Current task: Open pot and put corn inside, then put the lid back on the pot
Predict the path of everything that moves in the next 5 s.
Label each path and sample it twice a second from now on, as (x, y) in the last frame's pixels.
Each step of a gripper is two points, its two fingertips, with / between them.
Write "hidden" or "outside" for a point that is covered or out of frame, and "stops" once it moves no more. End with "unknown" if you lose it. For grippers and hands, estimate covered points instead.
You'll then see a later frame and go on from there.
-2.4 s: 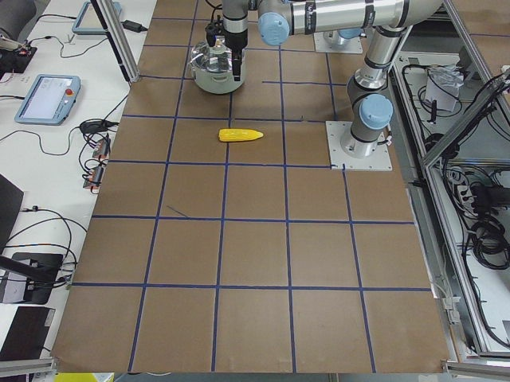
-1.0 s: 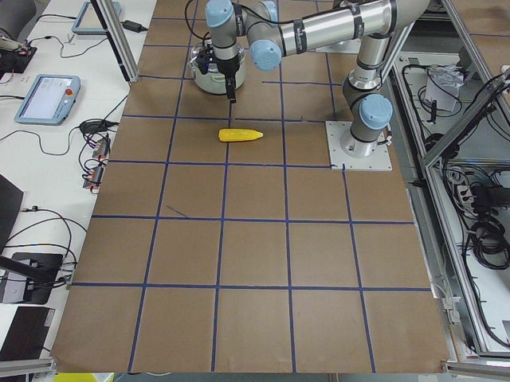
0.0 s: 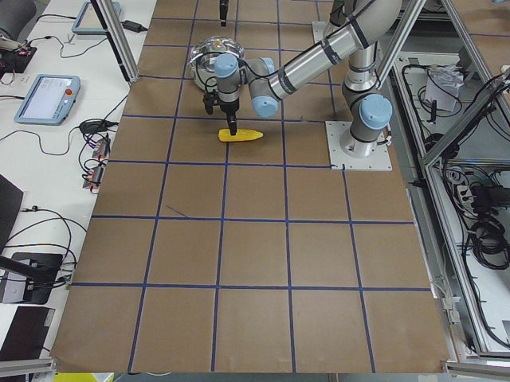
yellow corn cob: (240, 135) (240, 135) (240, 135) (239, 135) (238, 134) (237, 125) (238, 97) (239, 68) (231, 50) (223, 47) (218, 51)
glass pot lid: (217, 54) (217, 54) (217, 54) (217, 50) (217, 46) (217, 42) hidden hidden hidden hidden hidden
robot's left gripper: (234, 135)/(231, 120) (237, 140)/(237, 124) (233, 143)/(234, 128) (232, 144)/(232, 129) (230, 141)/(230, 134) (228, 134)/(228, 130) (231, 114)/(231, 110) (231, 74)/(231, 71) (223, 53)/(223, 50) (212, 50)/(212, 47) (210, 54)/(210, 52)
robot's right gripper: (224, 29)/(226, 17) (219, 45)/(222, 33) (219, 52)/(222, 41) (219, 54)/(221, 48) (218, 53)/(220, 46) (217, 35)/(219, 28) (212, 7)/(213, 1) outside outside stops

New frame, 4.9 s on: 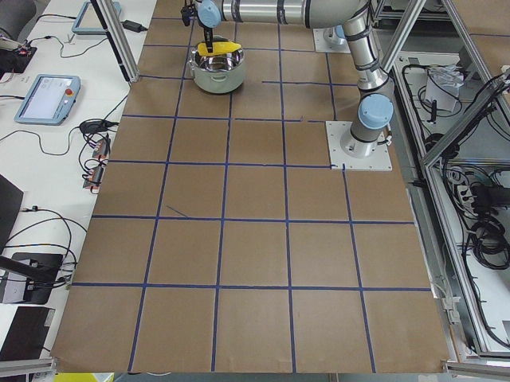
yellow corn cob: (218, 49) (218, 57) (218, 62) stops
robot's left gripper: (210, 54)/(210, 51) (210, 55)/(210, 50) (211, 57)/(209, 44) (202, 68)/(204, 54) (208, 78)/(213, 61) (229, 84)/(233, 66) (235, 82)/(238, 65) (239, 75)/(241, 59) (237, 75)/(240, 59) stops
robot's right gripper: outside outside outside outside (215, 9)/(217, 3) (219, 42)/(222, 36) (219, 50)/(221, 44) stops

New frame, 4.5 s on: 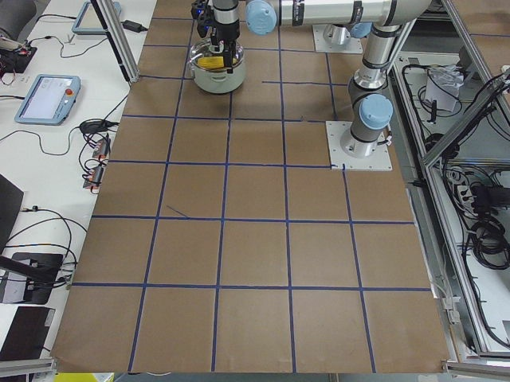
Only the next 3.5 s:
robot's right gripper: (218, 53)/(221, 46) (218, 53)/(220, 46) (218, 53)/(221, 46) (217, 52)/(221, 42) (221, 22)/(223, 10) outside outside outside

